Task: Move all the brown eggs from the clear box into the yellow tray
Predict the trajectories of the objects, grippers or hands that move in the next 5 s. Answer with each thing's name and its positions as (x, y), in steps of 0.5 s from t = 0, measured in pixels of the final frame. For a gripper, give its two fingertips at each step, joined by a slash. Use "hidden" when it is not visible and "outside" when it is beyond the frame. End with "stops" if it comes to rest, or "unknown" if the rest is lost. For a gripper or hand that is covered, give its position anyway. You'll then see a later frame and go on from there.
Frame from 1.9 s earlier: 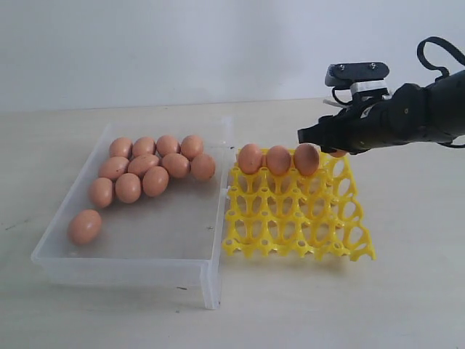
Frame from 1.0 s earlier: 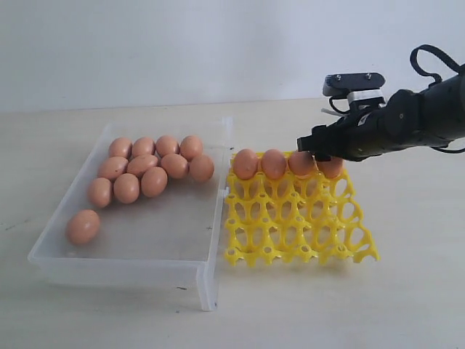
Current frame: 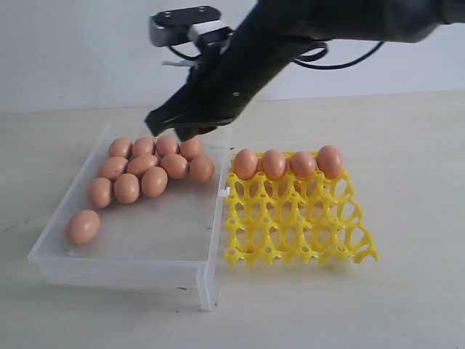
brown egg: (83, 227) (83, 227) (83, 227) (82, 228) (82, 228) (83, 191) (167, 137) (267, 132) (259, 144) (251, 156) (249, 170)
robot's right gripper: (180, 135)/(184, 134) (87, 192)/(125, 188) (74, 204)/(110, 213) (69, 214)/(106, 223) (68, 215)/(100, 224) (65, 181)/(99, 183) (137, 122)/(174, 115) (247, 123)/(278, 118) (244, 150)/(273, 146) (237, 148)/(266, 145) (231, 164)/(259, 160)

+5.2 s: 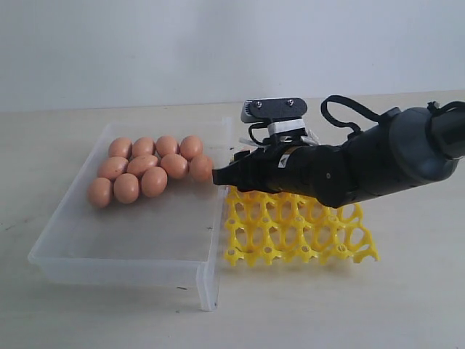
brown egg: (154, 182) (154, 182) (154, 182) (154, 182) (154, 182) (152, 183) (149, 184) (150, 171) (152, 137) hidden (282, 135)
brown egg: (126, 188) (126, 188) (126, 188) (126, 188) (126, 188) (125, 193) (124, 200) stops
robot's right gripper: (231, 169)/(260, 165) (232, 172)/(259, 167) (224, 139)/(259, 135) (127, 153)/(130, 152) (136, 169)/(167, 165) (134, 180)/(164, 179) (133, 183)/(162, 182) (123, 162)/(153, 156) (140, 127)/(173, 120) (263, 134)/(294, 130) (268, 150)/(299, 146)

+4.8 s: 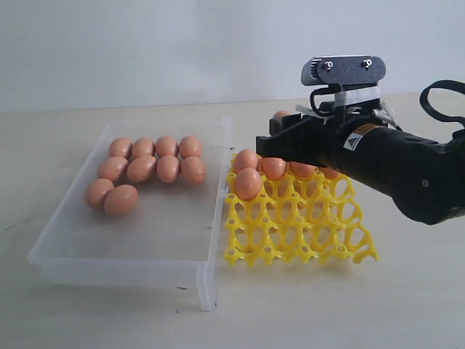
brown egg: (285, 127) (278, 147) (275, 161) (276, 173) (277, 184) (276, 184) stops
robot's right gripper: (270, 127)/(302, 123) (267, 159)/(297, 154) (261, 164)/(290, 160) (265, 161)/(296, 156) (260, 152)/(292, 147) (270, 167)/(301, 166) (261, 167)/(289, 169) (247, 117)/(276, 120) (122, 152)/(151, 143) (75, 161)/(106, 167) (83, 164)/(118, 176)

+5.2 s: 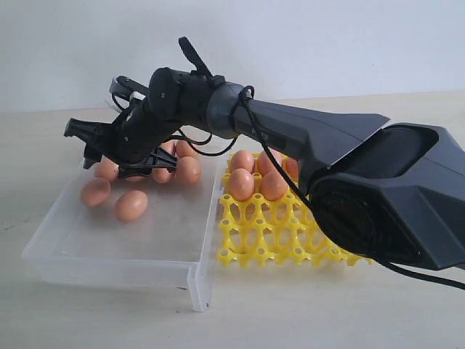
brown egg: (95, 193) (94, 194) (92, 195) hidden hidden hidden (299, 164) (301, 167) (304, 174) (304, 179) (303, 185)
brown egg: (131, 206) (120, 214) (109, 222) (104, 229) (98, 230) (88, 217) (83, 210) stops
robot's right gripper: (87, 162)/(121, 173) (93, 179)/(127, 188) (77, 188)/(109, 201) (85, 155)/(118, 153) (175, 113)/(210, 107) (261, 144)/(290, 141) (277, 156)/(306, 152) (279, 160)/(308, 156) (286, 171)/(314, 167) (285, 168)/(315, 163) (282, 161)/(318, 156)

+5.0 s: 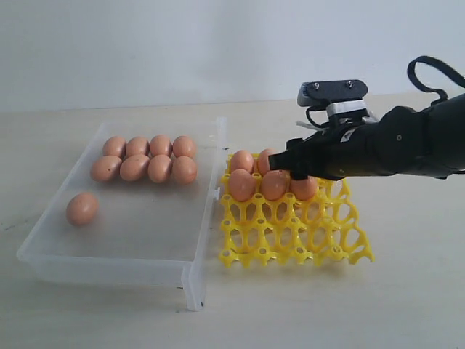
brown egg: (82, 209) (82, 209) (81, 210) (80, 212) (81, 211) hidden hidden hidden hidden hidden (334, 172)
robot's right gripper: (282, 161)/(318, 156) (159, 153)/(161, 152) (57, 192)/(97, 195) (61, 199)/(98, 207) (67, 203)/(98, 211) (101, 169)/(133, 172) (259, 104)/(295, 94) (318, 146)/(351, 139) (317, 170)/(347, 163) (313, 169)/(342, 161) (313, 167)/(343, 159)

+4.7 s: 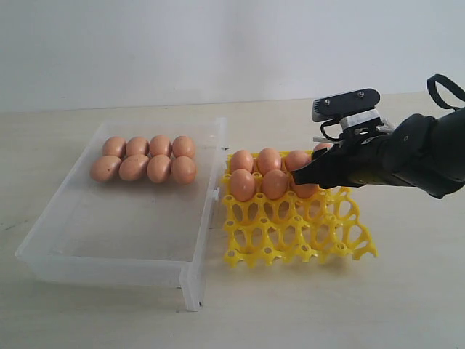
brown egg: hidden (334, 172) (336, 182) (336, 182) (339, 182) stops
clear plastic box: (128, 208) (128, 208) (128, 208) (128, 208) (137, 212) (140, 213) stops
robot's right gripper: (313, 168)/(343, 161) (312, 156)/(346, 148) (306, 143)/(341, 139) (135, 193)/(135, 193) (185, 263)/(185, 263) (154, 189)/(155, 187) (136, 109)/(168, 102) (167, 139)/(196, 134) (178, 153)/(207, 148) (176, 165)/(204, 161) (176, 177)/(202, 172)

